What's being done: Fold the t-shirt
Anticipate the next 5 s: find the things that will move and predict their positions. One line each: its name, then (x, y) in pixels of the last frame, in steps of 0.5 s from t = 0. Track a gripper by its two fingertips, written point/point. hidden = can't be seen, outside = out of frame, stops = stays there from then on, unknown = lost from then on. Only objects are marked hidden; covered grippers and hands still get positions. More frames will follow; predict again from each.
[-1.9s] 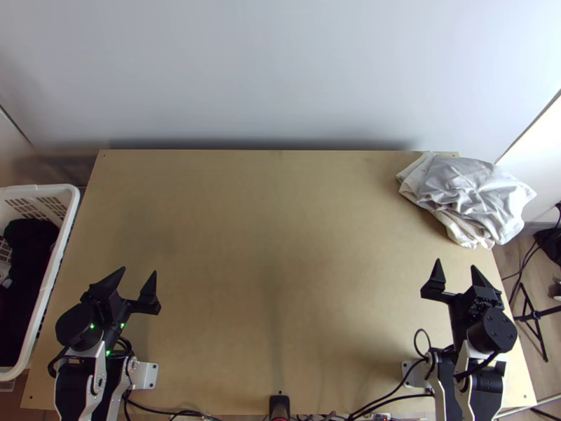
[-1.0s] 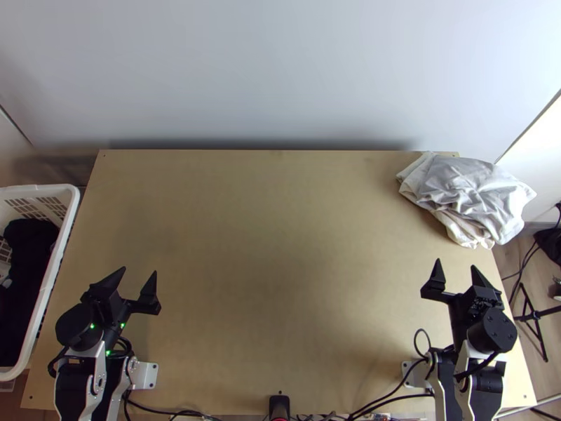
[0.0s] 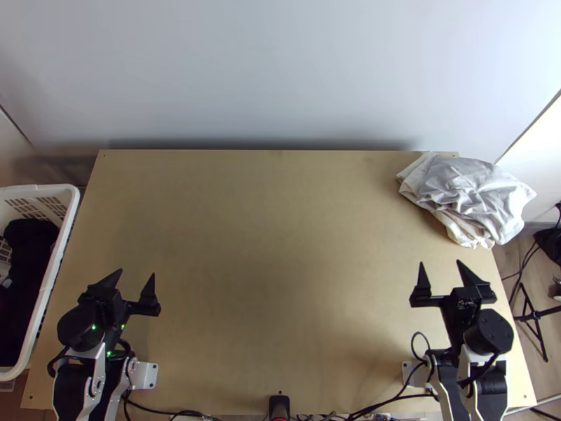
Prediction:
dark navy t-shirt: (21, 276) (21, 276) (21, 276) (21, 276) (21, 276) (21, 276) (21, 276) (21, 275) (16, 263) (22, 210) (109, 192)
robot's left gripper: (123, 269)/(156, 275) (85, 240)/(125, 239) (40, 234)/(73, 214) (2, 263)/(27, 238) outside/(15, 272) (10, 315)/(28, 291) (25, 314)/(34, 302) (20, 302)/(20, 302) outside outside (70, 135)/(70, 135)
robot's right gripper: (418, 263)/(457, 260) (445, 236)/(488, 240) (445, 205)/(488, 210) (447, 203)/(491, 210) (443, 208)/(485, 214) (443, 210)/(485, 216) (443, 211)/(485, 217) (443, 211)/(485, 218) (447, 207)/(490, 214) (454, 203)/(498, 211) (461, 207)/(507, 216)

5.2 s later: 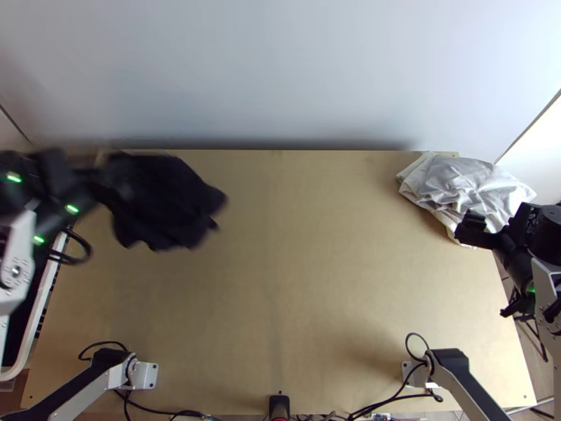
dark navy t-shirt: (162, 200) (234, 263) (238, 264) (242, 265) (242, 265) (242, 265) (242, 265) (242, 265) (242, 246) (241, 222) (243, 199)
robot's left gripper: (135, 166)/(136, 166) (225, 231)/(226, 232) (237, 227)/(259, 240) (156, 204)/(187, 212) (114, 236)/(147, 236) (113, 247)/(145, 243) (119, 249)/(150, 246) (123, 253)/(154, 251) (126, 252)/(156, 251) (131, 247)/(161, 247) (137, 247)/(168, 249)
robot's right gripper: (464, 209)/(510, 219) (469, 215)/(515, 225) (467, 217)/(512, 228) (421, 212)/(464, 211) (325, 252)/(357, 228) (267, 283)/(289, 254) (235, 312)/(251, 283) (234, 306)/(238, 299) (226, 281)/(226, 280) (223, 211)/(223, 211) (247, 116)/(247, 116)

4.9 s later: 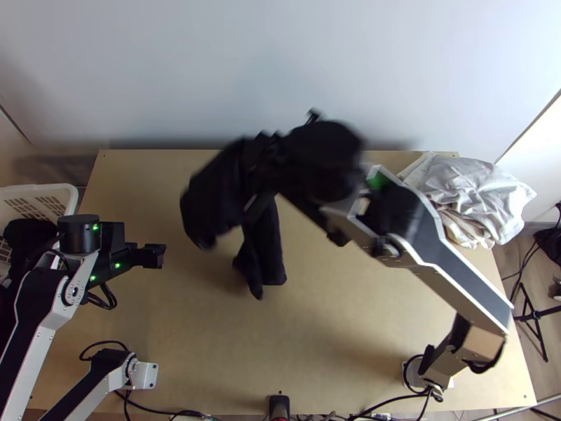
dark navy t-shirt: (241, 203) (253, 180) (249, 174) (241, 185) (260, 189) (258, 195) (229, 196) (275, 225) (302, 232) (312, 235) (316, 236)
robot's left gripper: (136, 246)/(167, 248) (150, 244)/(180, 251) (162, 220)/(193, 232) (173, 232)/(202, 245) (174, 245)/(202, 257) (169, 253)/(198, 266) (165, 264)/(194, 277) (172, 267)/(200, 280) (202, 249)/(228, 261) (230, 237)/(255, 247) (245, 239)/(254, 243)
robot's right gripper: (240, 138)/(240, 138) (259, 72)/(259, 72) (245, 90)/(245, 90) (231, 111)/(231, 111) (279, 114)/(279, 114) (233, 133)/(233, 133) (226, 112)/(226, 112) (307, 167)/(307, 167) (360, 191)/(360, 191) (381, 201)/(381, 201) (384, 203)/(384, 203)

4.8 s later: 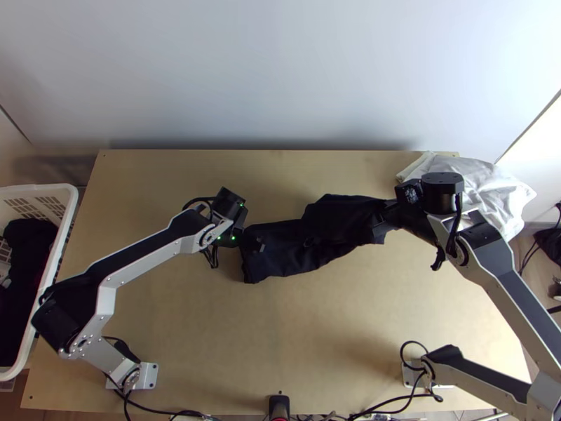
dark navy t-shirt: (316, 236) (316, 236) (313, 233) (307, 223) (296, 213) (270, 194) (272, 176) (269, 214) (283, 260) (301, 275) (297, 263)
robot's left gripper: (239, 238)/(257, 245) (249, 236)/(250, 237) (246, 208)/(246, 209) (221, 165)/(221, 166) (174, 139)/(174, 140) (117, 109)/(117, 109) (31, 85)/(32, 85) outside (110, 211)/(111, 211) (164, 201)/(164, 201) (178, 175)/(179, 175)
robot's right gripper: (382, 202)/(382, 202) (387, 209)/(387, 209) (392, 221)/(392, 221) (405, 209)/(405, 209) (414, 205)/(414, 205) (447, 175)/(447, 175) (506, 140)/(506, 140) (519, 188)/(519, 188) (454, 249)/(454, 249) (399, 226)/(399, 226) (381, 187)/(381, 187)

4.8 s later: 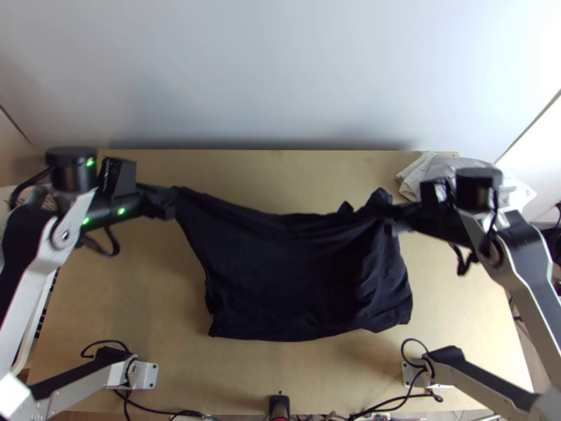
dark navy t-shirt: (298, 270) (296, 251) (295, 232) (296, 228) (301, 242) stops
robot's left gripper: (175, 192)/(176, 192) (178, 148)/(178, 148) (176, 132)/(176, 132) (190, 168)/(191, 168) (199, 221)/(199, 221) (199, 251)/(200, 251) (199, 255)/(200, 256) (198, 256)/(199, 256) (199, 254)/(200, 254) (201, 248)/(201, 248) (198, 234)/(198, 235)
robot's right gripper: (385, 208)/(385, 208) (377, 162)/(377, 162) (371, 150)/(371, 150) (366, 179)/(366, 179) (375, 231)/(375, 231) (368, 249)/(391, 243) (349, 224)/(374, 218) (330, 211)/(353, 204) (332, 211)/(346, 208) (343, 214)/(344, 214) (353, 196)/(353, 195)

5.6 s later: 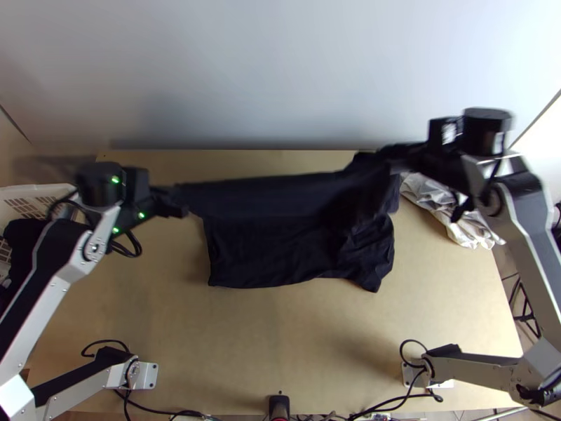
dark navy t-shirt: (296, 226) (285, 201) (279, 195) (269, 228) (264, 264) (286, 259) (281, 253) (276, 244) (271, 235) (267, 227) (265, 223)
robot's left gripper: (177, 188)/(177, 188) (132, 137)/(133, 137) (43, 119)/(44, 119) (13, 186)/(14, 187) (59, 196)/(60, 196) (149, 186)/(149, 186) (170, 171)/(171, 171) (172, 163)/(172, 163) (177, 153)/(178, 153) (180, 147)/(181, 147) (179, 142)/(179, 142)
robot's right gripper: (396, 144)/(396, 144) (452, 104)/(452, 104) (541, 112)/(541, 112) outside outside (429, 157)/(429, 157) (380, 146)/(381, 146) (367, 135)/(367, 135) (359, 137)/(359, 137) (353, 137)/(353, 137) (350, 133)/(351, 133)

